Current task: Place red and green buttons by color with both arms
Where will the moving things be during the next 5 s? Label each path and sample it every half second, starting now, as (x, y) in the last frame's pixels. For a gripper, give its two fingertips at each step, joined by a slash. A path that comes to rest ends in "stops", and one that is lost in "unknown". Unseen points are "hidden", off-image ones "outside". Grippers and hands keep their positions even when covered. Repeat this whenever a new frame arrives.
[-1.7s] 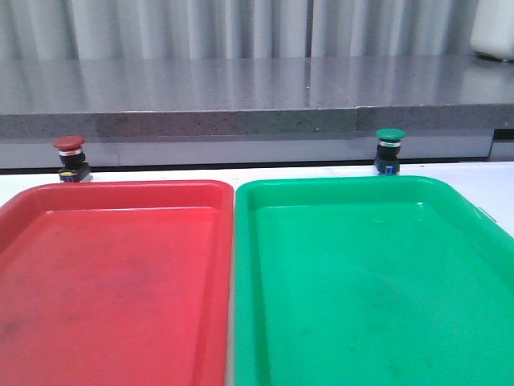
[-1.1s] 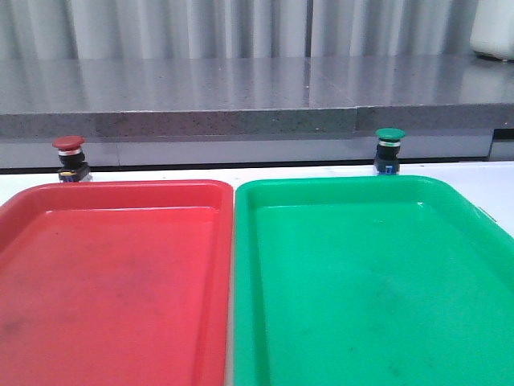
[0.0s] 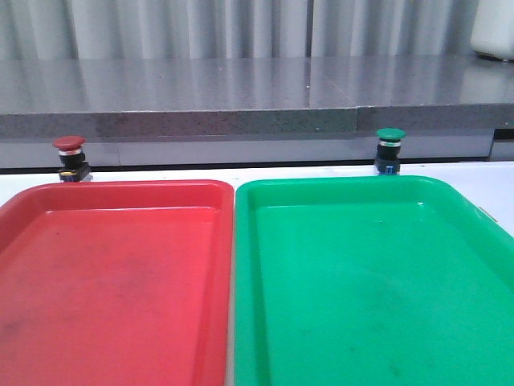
red push button: (72, 160) (72, 160) (72, 160) (72, 160) (72, 160) (70, 145) (78, 125) (89, 222) (89, 241) stops
robot's left gripper: outside outside outside/(43, 83) (87, 137)/(137, 142) (98, 205)/(143, 209) (116, 203)/(137, 205) (123, 161)/(146, 163) (148, 278)/(174, 285) (143, 292)/(179, 302) (120, 174)/(172, 177) outside

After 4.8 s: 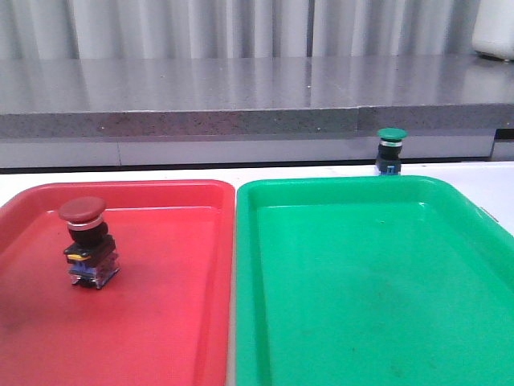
green push button: (389, 153) (389, 153) (389, 153) (389, 153) (389, 153) (389, 153) (389, 149) (388, 110) (388, 137) (391, 205) (392, 245)
robot's left gripper: (30, 129)/(44, 129) outside outside outside stops
robot's right gripper: outside outside outside outside (466, 46)/outside (367, 119)/(417, 122) (367, 145)/(400, 149) (370, 104)/(396, 107) (344, 127)/(375, 129) (358, 226)/(393, 226) (339, 130)/(402, 137)

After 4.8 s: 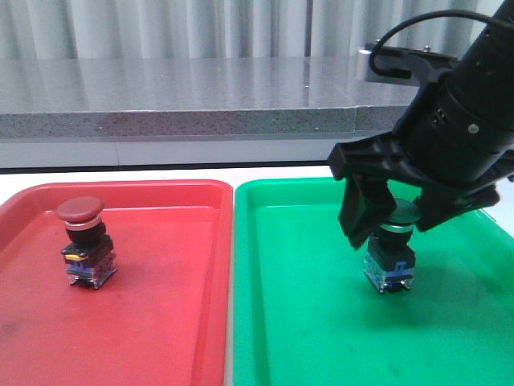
robot's right gripper: (347, 224)/(405, 224) (447, 16)/(461, 18) outside outside outside outside outside outside outside outside outside

